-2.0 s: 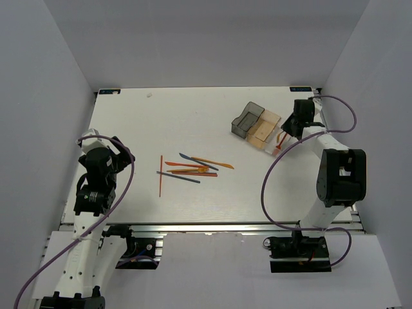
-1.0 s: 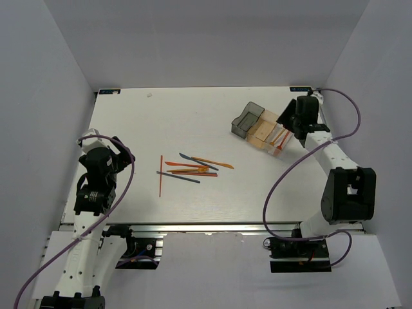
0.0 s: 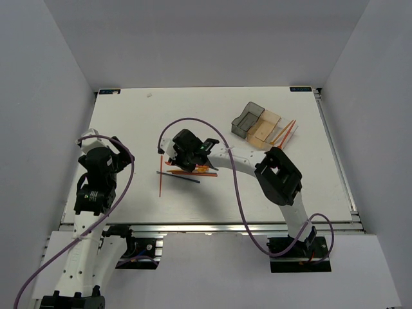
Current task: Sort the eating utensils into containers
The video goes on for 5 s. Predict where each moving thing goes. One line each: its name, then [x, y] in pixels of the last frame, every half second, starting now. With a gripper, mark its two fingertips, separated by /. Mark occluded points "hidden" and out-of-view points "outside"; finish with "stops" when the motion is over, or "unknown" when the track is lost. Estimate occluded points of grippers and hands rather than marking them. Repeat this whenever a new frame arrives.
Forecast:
yellow-orange plastic fork: [189, 170] [189, 170] [189, 170] [189, 170] [190, 166] [215, 129] [280, 115] [284, 128] [285, 132] stops
robot's right gripper: [183, 168]/[184, 165] [187, 171]/[188, 169] [187, 171]/[188, 170] [188, 171]/[188, 170] [188, 170]/[188, 170] [223, 116]/[223, 116] [292, 112]/[292, 112] [288, 130]/[288, 130] [287, 129]/[289, 130] [284, 126]/[290, 129] [214, 144]/[223, 138]

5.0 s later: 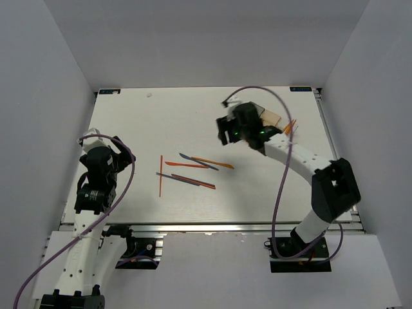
yellow-orange plastic knife: [213, 162] [213, 162] [213, 162] [213, 160] [213, 155] [214, 156] [214, 155] [214, 151] [213, 141] [248, 110] [261, 119]
robot's right gripper: [221, 136]/[233, 130] [218, 160]/[221, 155] [215, 163]/[218, 159] [213, 160]/[215, 158] [214, 156]/[214, 156] [215, 152]/[215, 152] [208, 152]/[212, 148] [207, 150]/[207, 150] [207, 138]/[207, 138] [276, 102]/[276, 102] [273, 111]/[273, 111]

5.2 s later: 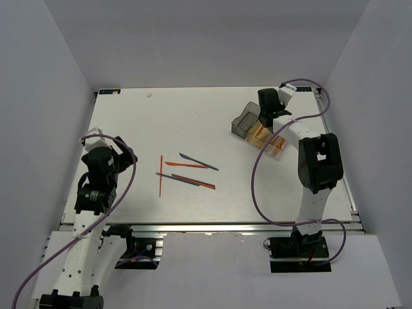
blue-gray plastic knife: [198, 162] [198, 162] [198, 162] [198, 162] [199, 161] [206, 162] [214, 163] [216, 162] [215, 162] [216, 161] [247, 126]
robot's right gripper: [273, 113]/[273, 113] [262, 105]/[273, 110] [183, 164]/[189, 153] [191, 156]/[194, 152] [196, 162]/[198, 158] [202, 160]/[202, 160] [218, 144]/[218, 144] [240, 117]/[244, 116] [218, 168]/[224, 162] [222, 167]/[222, 167] [255, 117]/[255, 117]

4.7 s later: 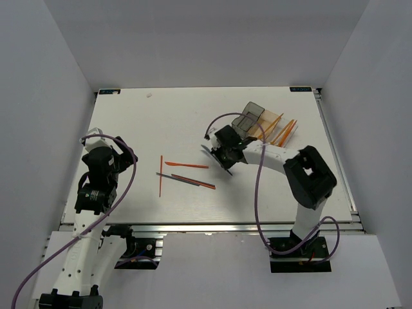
blue-gray plastic knife: [216, 160] [270, 100] [268, 113] [266, 125] stops
red-orange plastic knife: [186, 165] [186, 165] [186, 165] [186, 165] [186, 165] [186, 165] [186, 165] [186, 164] [200, 151] [259, 117] [268, 121]
robot's right gripper: [223, 164]/[223, 164] [264, 109]/[264, 109] [264, 119]/[264, 119] [264, 126]/[266, 128] [260, 113]/[271, 119] [192, 161]/[198, 153] [195, 169]/[198, 161] [195, 166]/[196, 164] [207, 158]/[207, 158] [266, 117]/[266, 117] [265, 124]/[267, 126]

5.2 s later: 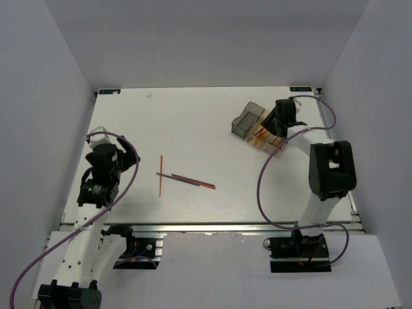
red-orange chopstick: [161, 176] [161, 176] [161, 176] [161, 176] [161, 176] [161, 176] [161, 176] [158, 175] [133, 178] [145, 170] [177, 165]
robot's left gripper: [113, 160]/[133, 150] [124, 157]/[143, 149] [152, 163]/[168, 161] [150, 163]/[167, 160] [155, 156]/[174, 153] [159, 164]/[169, 164] [156, 166]/[162, 166] [156, 165]/[156, 165] [126, 172]/[126, 172] [143, 162]/[143, 162] [175, 154]/[175, 154]
robot's right gripper: [263, 123]/[268, 127] [263, 107]/[274, 113] [247, 161]/[261, 162] [243, 174]/[255, 172] [228, 186]/[239, 180] [230, 187]/[241, 180] [230, 188]/[241, 182] [229, 187]/[240, 181] [230, 187]/[241, 180] [214, 187]/[223, 180] [181, 173]/[191, 168]

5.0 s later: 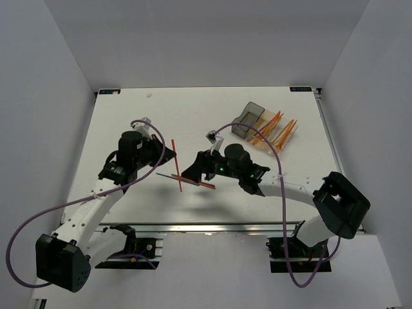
red-orange chopstick: [177, 165] [185, 162] [212, 138] [248, 109] [249, 114] stops
robot's left gripper: [175, 153]/[175, 153] [178, 154]/[178, 154] [130, 146]/[151, 139] [129, 157]/[151, 152] [131, 157]/[153, 153] [132, 157]/[153, 152] [120, 165]/[141, 157] [107, 163]/[128, 151] [112, 162]/[133, 151] stops
robot's right gripper: [182, 173]/[192, 168] [175, 167]/[177, 166] [216, 131]/[216, 131] [252, 106]/[252, 106] [251, 111]/[253, 112] [247, 105]/[255, 109] [195, 140]/[204, 132] [199, 190]/[201, 185] [198, 191]/[201, 184] [195, 186]/[199, 180] [195, 185]/[198, 179]

